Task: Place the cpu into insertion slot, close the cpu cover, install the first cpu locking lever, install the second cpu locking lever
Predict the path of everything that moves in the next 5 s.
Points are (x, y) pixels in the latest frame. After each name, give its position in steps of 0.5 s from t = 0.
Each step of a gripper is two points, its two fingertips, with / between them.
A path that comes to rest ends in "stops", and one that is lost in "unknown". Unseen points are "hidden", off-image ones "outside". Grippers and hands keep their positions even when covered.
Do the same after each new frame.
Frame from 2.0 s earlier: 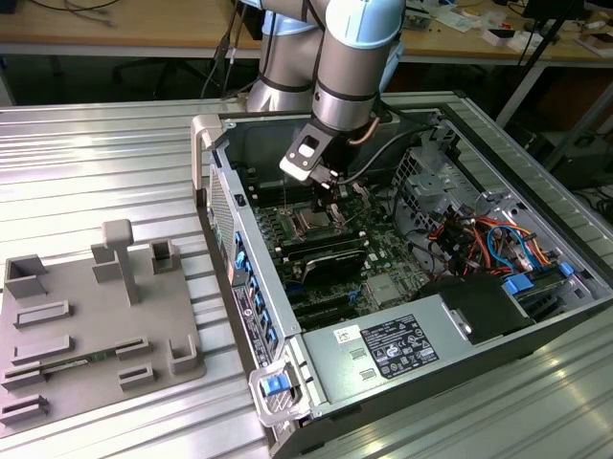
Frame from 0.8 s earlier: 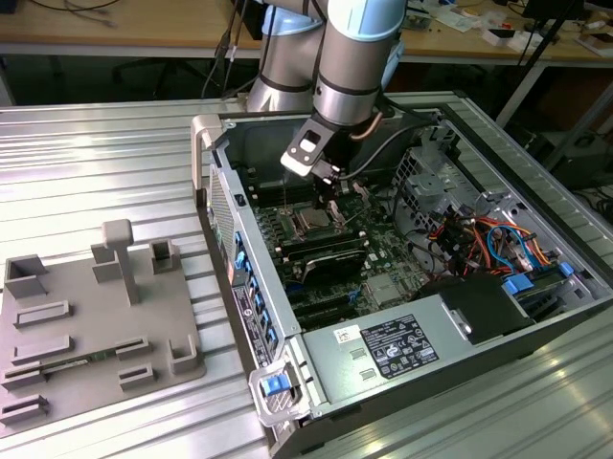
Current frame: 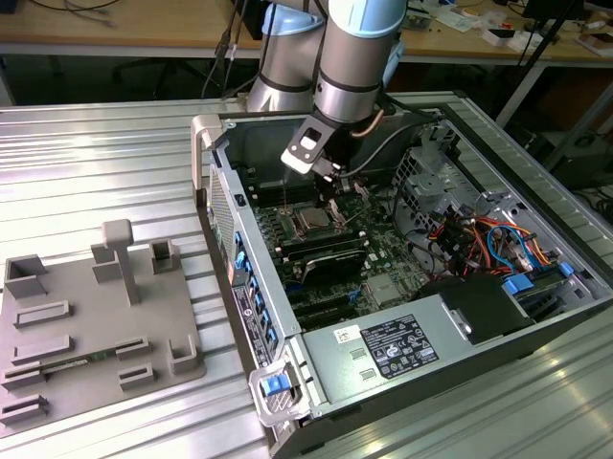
gripper: (323, 201)/(323, 200) (324, 197)/(324, 197) (326, 192)/(326, 192) (331, 190)/(331, 190) (344, 188)/(343, 188) (348, 182)/(348, 182) (360, 179)/(360, 179) (374, 177)/(374, 177) (381, 176)/(381, 176) stops

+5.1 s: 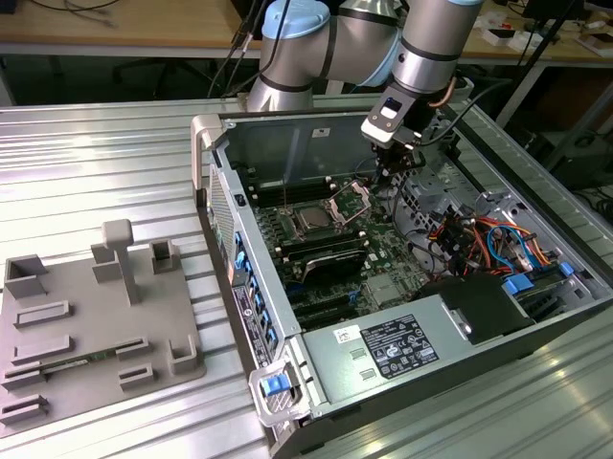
gripper: (384, 175)/(384, 175) (384, 175)/(384, 175) (384, 176)/(384, 175) (382, 180)/(382, 179) (379, 185)/(379, 185) (372, 188)/(372, 188) (372, 188)/(371, 188) (371, 188)/(371, 188) stops

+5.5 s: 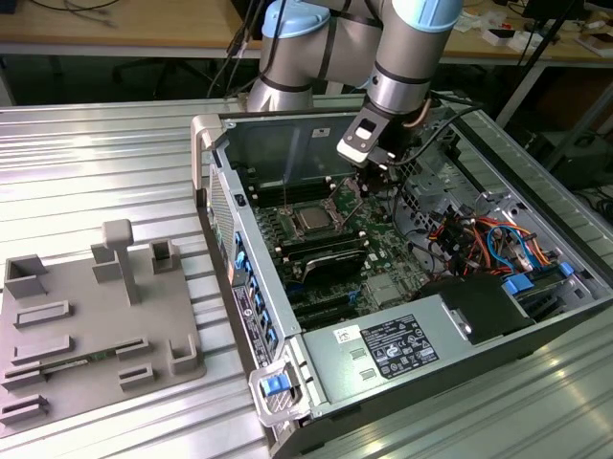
metal cpu socket cover: (346, 200) (344, 200) (343, 199) (341, 199) (339, 199) (330, 205) (315, 216) stops
gripper: (364, 190)/(364, 190) (362, 191)/(362, 191) (360, 191)/(360, 191) (357, 192)/(356, 192) (353, 193)/(353, 193) (349, 194)/(349, 194) (345, 195)/(344, 195) (340, 196)/(340, 196) (328, 199)/(328, 199) (321, 201)/(321, 201) (317, 202)/(317, 202)

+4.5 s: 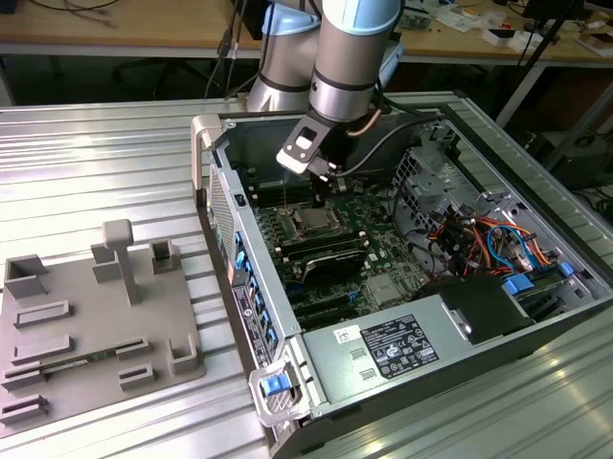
gripper: (321, 201)/(321, 201) (317, 202)/(317, 202) (317, 202)/(317, 202) (317, 202)/(317, 202) (316, 202)/(316, 202) (312, 207)/(311, 206) (308, 209)/(308, 209) (308, 209)/(308, 209) (308, 210)/(307, 210) (306, 214)/(306, 214) (306, 216)/(306, 216)

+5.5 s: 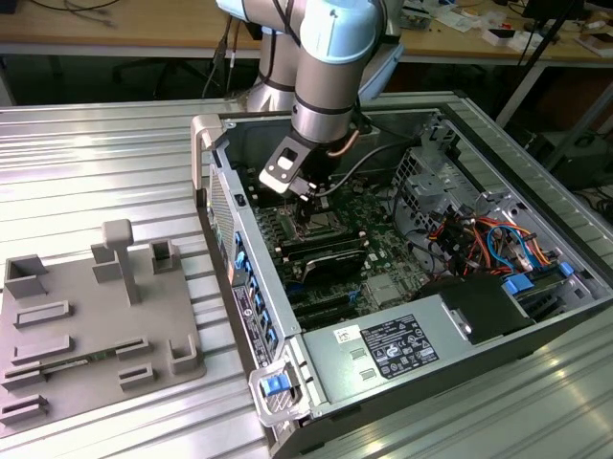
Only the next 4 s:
gripper: (306, 215)/(306, 215) (307, 212)/(307, 212) (308, 211)/(308, 210) (316, 209)/(316, 209) (317, 209)/(317, 209) (317, 209)/(317, 209) (317, 209)/(317, 209) (318, 207)/(318, 207) (318, 204)/(318, 204)

